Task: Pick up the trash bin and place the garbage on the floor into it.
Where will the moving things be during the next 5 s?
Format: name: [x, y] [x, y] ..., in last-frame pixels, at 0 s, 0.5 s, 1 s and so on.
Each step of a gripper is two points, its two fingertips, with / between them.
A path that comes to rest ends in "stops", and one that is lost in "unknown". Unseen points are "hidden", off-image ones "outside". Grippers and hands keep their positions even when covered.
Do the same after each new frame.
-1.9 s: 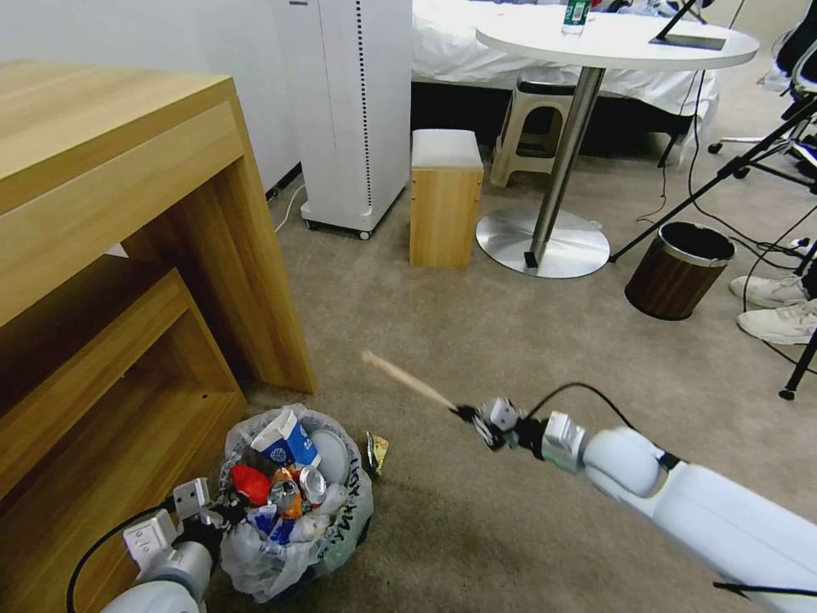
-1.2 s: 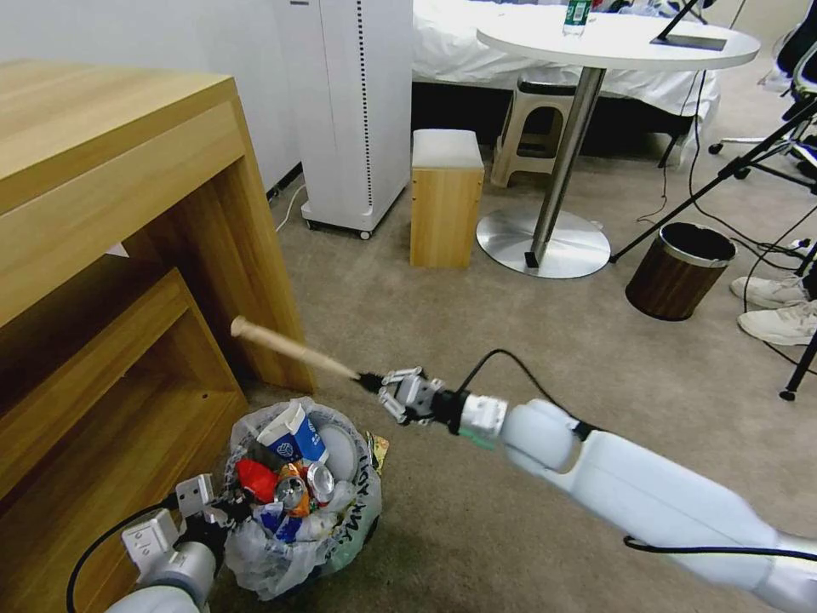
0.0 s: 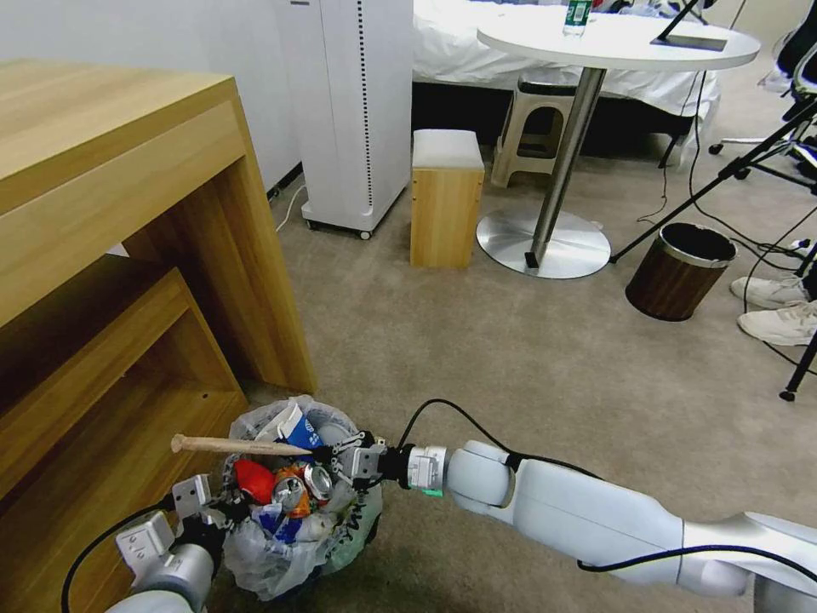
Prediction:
trash bin with plastic liner: [303, 498] [302, 499] [301, 499] [300, 501] [289, 505] [273, 510] [257, 515] [247, 515] stops
wooden stick: [249, 447] [255, 457] [257, 461] [254, 462] [242, 466] [224, 472] [207, 478] [197, 476] stops
robot's left gripper: [243, 480]/[243, 480] [244, 476]/[244, 476] [245, 478]/[245, 478] [244, 481]/[244, 481] [231, 482]/[232, 482] [207, 496]/[207, 496] [194, 501]/[194, 501] [183, 500]/[183, 500] [179, 498]/[180, 497] [186, 498]/[186, 498] [187, 498]/[187, 498]
robot's right gripper: [306, 454]/[306, 455] [315, 457]/[313, 469] [323, 429]/[315, 476] [334, 404]/[318, 467] [351, 369]/[328, 430] [387, 326]/[353, 377] [473, 273]/[426, 306] [552, 287]/[502, 308] [545, 304]/[497, 324] [531, 311]/[483, 331] [515, 334]/[470, 343]

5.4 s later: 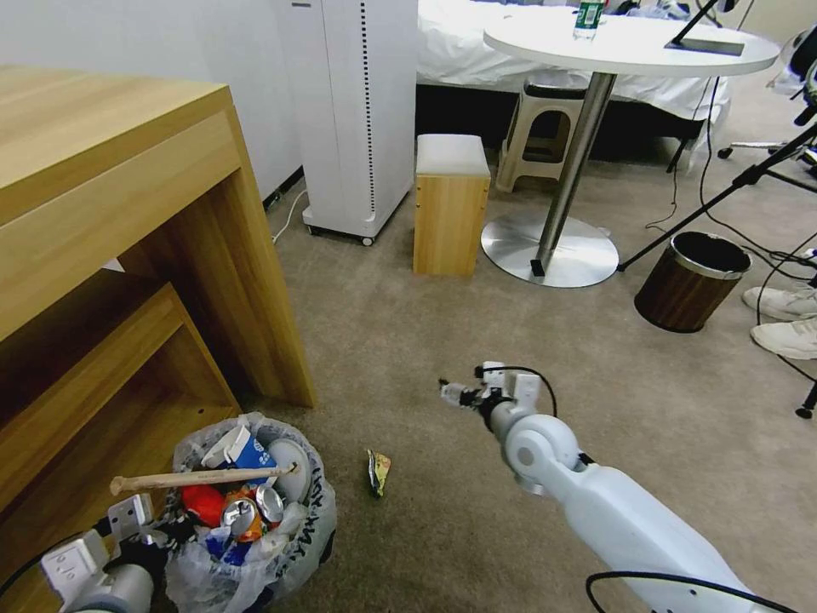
trash bin with plastic liner: [251, 516] [255, 516] [259, 515] [263, 515] [265, 513] [266, 511] [267, 510] stops
wooden stick: [200, 478] [205, 477] [210, 477] [214, 476] [217, 474] [218, 473] [221, 472] [227, 468] [233, 465] [237, 465] [240, 467]
yellow snack wrapper: [378, 471] [378, 471] [378, 471] [378, 471] [376, 472] [385, 453] [386, 433] [346, 427] [305, 421] [294, 425] [295, 435]
robot's left gripper: [189, 504]/[189, 503] [195, 505]/[196, 505] [197, 504]/[197, 504] [200, 502]/[200, 502] [202, 500]/[202, 499] [205, 497]/[206, 496] [204, 497]/[204, 497] [207, 493]/[207, 493] stops
robot's right gripper: [481, 386]/[439, 383] [424, 422]/[381, 424] [406, 451]/[366, 453] [404, 460]/[372, 463] [392, 468]/[363, 474] [388, 473]/[381, 475] [399, 429]/[398, 429] [352, 354]/[352, 354] [297, 412]/[297, 412] [306, 444]/[306, 444] [302, 450]/[302, 450]

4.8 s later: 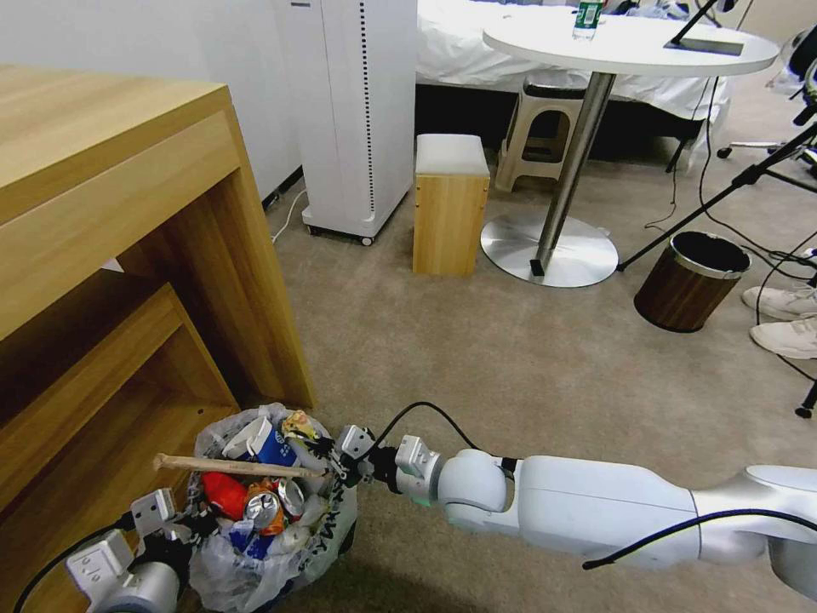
wooden stick: [240, 467] [240, 466] [241, 466] [241, 469] [240, 472] [240, 473] [240, 474] [246, 476] [252, 479] stops
yellow snack wrapper: [301, 429] [285, 443] [297, 443] [297, 449] [296, 453] [293, 453] [290, 453] [291, 457] [293, 461] stops
robot's left gripper: [210, 493]/[210, 493] [210, 493]/[210, 493] [211, 492]/[211, 492] [210, 493]/[210, 493] [209, 499]/[209, 498] [216, 503]/[216, 503] [217, 507]/[217, 507] [167, 501]/[207, 483] [108, 458]/[183, 435] [124, 455]/[202, 441] [107, 447]/[188, 430]
robot's right gripper: [309, 444]/[309, 445] [294, 457]/[294, 458] [310, 450]/[304, 459] [307, 412]/[280, 450] [417, 260]/[366, 287] [518, 231]/[461, 249] [531, 238]/[475, 255] [521, 246]/[465, 263] [597, 219]/[536, 224] [778, 244]/[689, 240] [710, 332]/[636, 324]

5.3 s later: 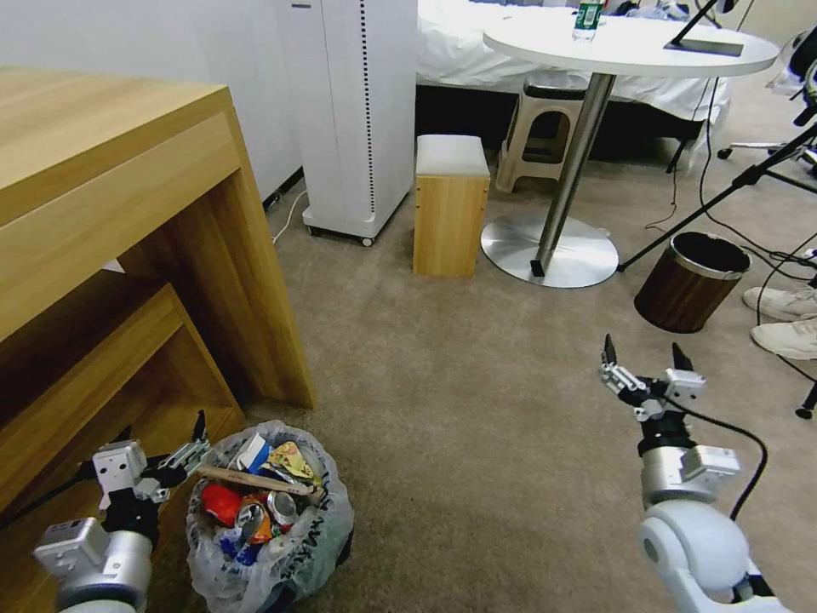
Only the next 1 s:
robot's left gripper: [136, 433]/[207, 419] [162, 429]/[226, 419] [162, 428]/[226, 419]

